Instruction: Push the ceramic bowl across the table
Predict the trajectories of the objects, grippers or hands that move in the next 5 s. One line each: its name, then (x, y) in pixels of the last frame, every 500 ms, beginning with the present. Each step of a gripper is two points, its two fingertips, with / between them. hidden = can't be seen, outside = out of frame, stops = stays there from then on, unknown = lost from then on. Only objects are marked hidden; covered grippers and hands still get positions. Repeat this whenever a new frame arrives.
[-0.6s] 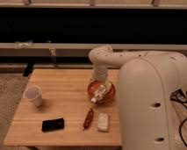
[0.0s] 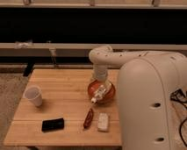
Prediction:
red-brown ceramic bowl: (102, 92) (102, 92) (102, 92) (102, 92) (102, 92) (102, 92) (102, 92) (101, 92) (96, 92) (91, 91) (85, 91)
clear plastic bottle with white cap: (102, 92) (102, 92) (102, 92) (102, 92) (102, 92) (102, 92) (102, 92) (101, 92) (97, 91) (91, 91) (86, 91)
robot's right gripper: (91, 84)/(108, 90) (91, 84)/(108, 90) (91, 84)/(108, 90) (91, 84)/(108, 90) (87, 82)/(104, 87) (80, 83)/(96, 86) (80, 88)/(96, 92) (71, 88)/(88, 91) (66, 89)/(83, 91) (59, 91)/(76, 92) (54, 93)/(72, 93)

